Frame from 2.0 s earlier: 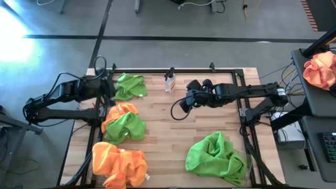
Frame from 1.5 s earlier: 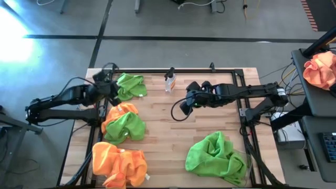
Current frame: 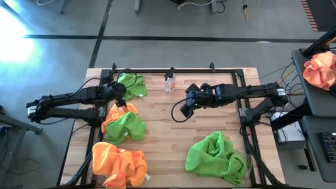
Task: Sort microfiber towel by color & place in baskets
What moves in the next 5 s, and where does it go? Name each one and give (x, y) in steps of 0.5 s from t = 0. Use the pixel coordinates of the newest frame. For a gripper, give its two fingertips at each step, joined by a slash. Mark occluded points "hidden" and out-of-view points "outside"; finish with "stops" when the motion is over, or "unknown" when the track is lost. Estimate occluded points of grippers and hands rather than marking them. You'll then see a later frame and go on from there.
green microfiber towel: (130, 87) (130, 87) (130, 87) (130, 89) (130, 90) (128, 92) (127, 93) (127, 93) (129, 93) (141, 92) (152, 85)
robot's left gripper: (120, 84)/(122, 88) (128, 88)/(129, 92) (132, 85)/(133, 88) (131, 90)/(132, 93) (133, 89)/(134, 92) (130, 91)/(132, 93) (128, 95)/(130, 97) (129, 94)/(131, 96) (132, 96)/(132, 96) (141, 92)/(141, 92) (147, 79)/(147, 79)
robot's right gripper: (186, 101)/(188, 98) (186, 101)/(188, 98) (186, 101)/(188, 98) (190, 96)/(192, 94) (191, 93)/(193, 91) (191, 93)/(193, 91) (191, 93)/(193, 91) (191, 93)/(193, 91) (191, 93)/(193, 91) (190, 92)/(192, 90) (184, 88)/(186, 86)

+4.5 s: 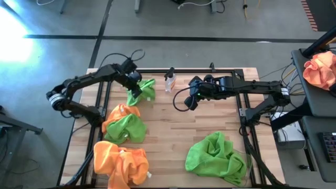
green microfiber towel: (141, 92) (152, 85) (154, 82) (157, 88) (155, 87) (154, 86) (154, 86) (154, 85) stops
robot's left gripper: (141, 92)/(141, 92) (147, 79)/(147, 79) (149, 78)/(149, 78) (151, 82)/(151, 82) (150, 82)/(150, 82) (149, 80)/(149, 80) (149, 80)/(149, 80) (150, 79)/(150, 79) (151, 77)/(151, 77) (150, 79)/(150, 79) (147, 75)/(147, 76)
robot's right gripper: (190, 92)/(192, 90) (184, 88)/(186, 86) (174, 83)/(176, 80) (167, 79)/(169, 77) (162, 80)/(164, 77) (159, 82)/(161, 79) (160, 83)/(161, 80) (160, 83)/(161, 80) (154, 86)/(156, 84) (154, 82)/(156, 79) (156, 83)/(159, 78)

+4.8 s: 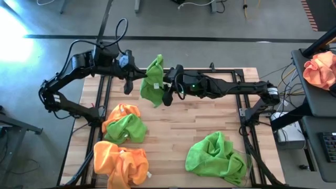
green microfiber towel: (153, 82) (152, 85) (152, 87) (151, 90) (151, 91) (151, 91) (152, 92) (156, 93) (167, 95) (185, 98) (194, 121)
robot's left gripper: (147, 76)/(147, 76) (149, 77)/(149, 78) (146, 79)/(146, 79) (145, 84)/(145, 84) (146, 84)/(146, 85) (146, 85)/(146, 85) (143, 88)/(142, 89) (144, 79)/(143, 86) (129, 73)/(131, 81) (126, 70)/(128, 78) (126, 68)/(130, 74)
robot's right gripper: (156, 83)/(158, 79) (155, 84)/(159, 77) (156, 85)/(159, 78) (156, 85)/(160, 79) (155, 89)/(157, 83) (156, 86)/(156, 86) (156, 86)/(156, 86) (156, 86)/(156, 86) (163, 90)/(163, 90) (185, 90)/(185, 90) (202, 112)/(202, 112)

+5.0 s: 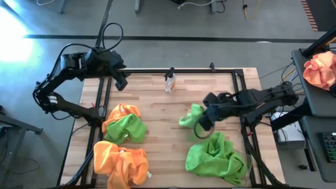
green microfiber towel: (194, 121) (211, 136) (219, 149) (216, 150) stops
robot's left gripper: (126, 68)/(130, 74) (136, 74)/(141, 79) (146, 75)/(151, 79) (148, 72)/(153, 76) (149, 75)/(154, 79) (148, 77)/(152, 81) (145, 79)/(149, 84) (131, 97)/(133, 103) (123, 118)/(124, 124) (125, 124)/(125, 129) (125, 124)/(125, 129)
robot's right gripper: (202, 112)/(202, 112) (229, 139)/(229, 139) (246, 174)/(246, 174) (245, 171)/(245, 171) (241, 174)/(242, 171) (233, 167)/(234, 162) (214, 149)/(215, 143) (202, 132)/(203, 127) (199, 124)/(201, 120) (195, 120)/(197, 116) (193, 120)/(195, 116)

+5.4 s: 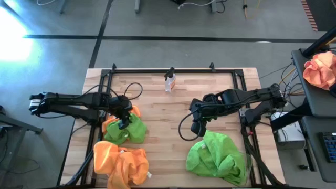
green microfiber towel: (126, 130) (126, 130) (126, 130) (126, 131) (130, 129) (136, 126) (143, 123) (152, 121) (160, 119) stops
robot's left gripper: (131, 117)/(132, 122) (127, 116)/(129, 121) (124, 117)/(127, 122) (124, 122)/(127, 126) (126, 123)/(129, 127) (131, 126)/(132, 127) (142, 120)/(142, 121) (152, 106)/(152, 107) (164, 118)/(164, 118) (164, 114)/(164, 114) (165, 111)/(165, 112)
robot's right gripper: (193, 121)/(195, 116) (193, 121)/(195, 116) (194, 121)/(195, 116) (194, 121)/(195, 116) (194, 121)/(195, 116) (194, 121)/(195, 116) (193, 118)/(194, 113) (175, 116)/(176, 111) (167, 115)/(168, 110) (167, 115)/(168, 110) (165, 117)/(166, 111)

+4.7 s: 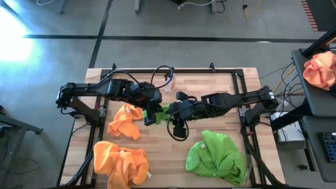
green microfiber towel: (160, 114) (163, 120) (161, 117) (160, 117) (160, 118) (159, 118) (169, 121) (179, 123) (190, 126) (204, 142) (215, 151)
robot's left gripper: (163, 110)/(163, 110) (164, 113)/(164, 114) (163, 110)/(163, 111) (165, 111)/(165, 112) (165, 113)/(165, 113) (163, 116)/(163, 117) (160, 115)/(159, 122) (152, 108)/(152, 117) (146, 99)/(147, 107) (145, 95)/(147, 103) (145, 94)/(148, 102)
robot's right gripper: (166, 118)/(166, 113) (167, 118)/(168, 111) (167, 118)/(168, 110) (164, 118)/(165, 110) (164, 116)/(164, 112) (164, 114)/(164, 114) (164, 114)/(164, 114) (178, 116)/(178, 116) (197, 119)/(197, 119) (209, 142)/(209, 142) (234, 167)/(234, 167)

